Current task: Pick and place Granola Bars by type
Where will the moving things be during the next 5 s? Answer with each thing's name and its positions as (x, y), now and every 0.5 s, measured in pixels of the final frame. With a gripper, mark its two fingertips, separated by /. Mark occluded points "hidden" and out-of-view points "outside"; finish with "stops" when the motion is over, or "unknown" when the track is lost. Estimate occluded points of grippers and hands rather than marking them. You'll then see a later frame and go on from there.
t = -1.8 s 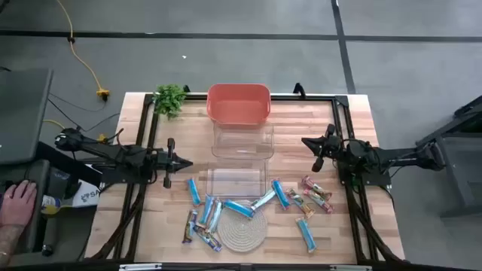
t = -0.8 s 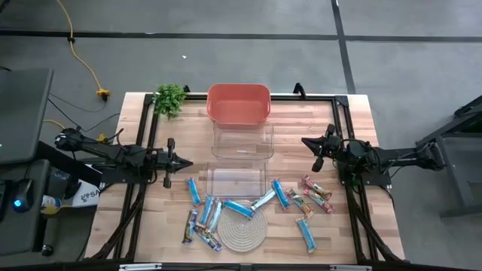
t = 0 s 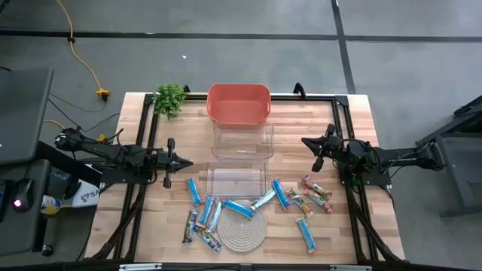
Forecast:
robot's right gripper: (301, 140)/(301, 140) (301, 140)/(301, 140) (301, 140)/(301, 140) (301, 140)/(301, 140) (301, 139)/(301, 139) (309, 130)/(309, 130) (328, 108)/(328, 108) (321, 118)/(321, 118) (321, 154)/(322, 154) (322, 172)/(326, 167) (312, 183)/(318, 175)

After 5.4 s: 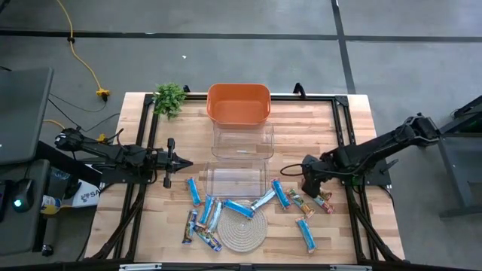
pink and green granola bar: (317, 187) (317, 187) (317, 187) (317, 188) (317, 188) (314, 184) (312, 180) (294, 161) (291, 141) (300, 102) (278, 65)
robot's right gripper: (307, 185)/(313, 176) (306, 182)/(313, 173) (306, 187)/(313, 178) (307, 186)/(313, 179) (307, 184)/(312, 180) (307, 182)/(309, 180) (304, 173)/(306, 171) (286, 152)/(288, 150) (286, 136)/(287, 133) (302, 98)/(303, 94) (276, 51)/(279, 47)

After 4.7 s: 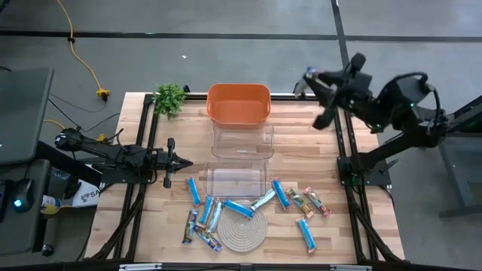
pink and green granola bar: (305, 81) (260, 55) (236, 65) (240, 87) hidden hidden (242, 113) stops
robot's right gripper: (300, 76)/(304, 71) (252, 49)/(255, 45) (231, 66)/(233, 63) (234, 91)/(235, 88) (240, 103)/(241, 101) (246, 110)/(247, 108) (245, 112)/(248, 107) (234, 102)/(237, 95) (241, 92)/(245, 85) (279, 122)/(284, 116) (309, 164)/(316, 160)

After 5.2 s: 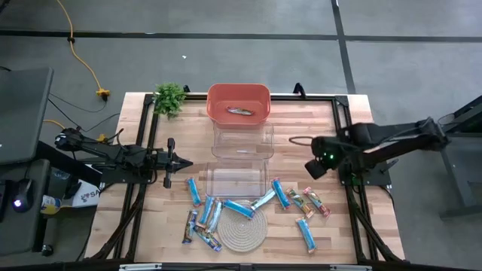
pink and green granola bar: (317, 202) (317, 202) (317, 202) (317, 202) (317, 202) (317, 202) (317, 202) (316, 202) (316, 201) (313, 196) (303, 184)
robot's right gripper: (313, 175)/(320, 171) (317, 195)/(324, 191) (317, 196)/(323, 191) (320, 208)/(328, 201) (319, 211)/(327, 204) (318, 212)/(326, 205) (318, 211)/(324, 207) (320, 210)/(323, 208) (321, 207)/(324, 206) (316, 207)/(319, 206) (303, 194)/(305, 193)

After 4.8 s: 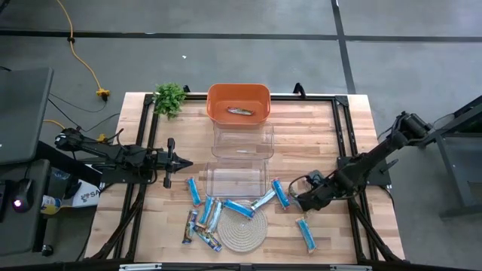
pink and green granola bar: (308, 190) (294, 175) (285, 143) (276, 112) (247, 81) (233, 83) (244, 88) (248, 98) (249, 105) (250, 112) (251, 120)
robot's right gripper: (310, 200)/(312, 199) (290, 185)/(292, 183) (274, 157)/(275, 154) (265, 118)/(267, 116) (242, 91)/(244, 89) (233, 94)/(235, 92) (246, 99)/(248, 97) (252, 109)/(253, 107) (257, 117)/(258, 115) (254, 119)/(255, 116) (247, 116)/(251, 111)

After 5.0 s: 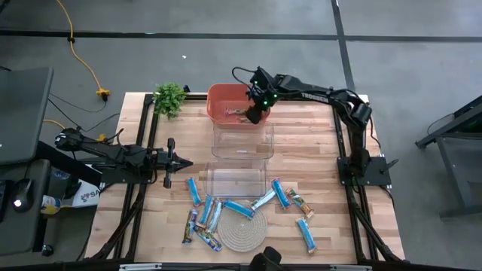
robot's right gripper: (247, 116)/(251, 111) (246, 100)/(250, 94) (254, 135)/(254, 128) (274, 184)/(277, 176) (282, 189)/(290, 184) (280, 192)/(289, 187) (279, 195)/(287, 189) (285, 200)/(293, 194) (283, 202)/(291, 197) (280, 204)/(288, 199) (283, 204)/(289, 201)

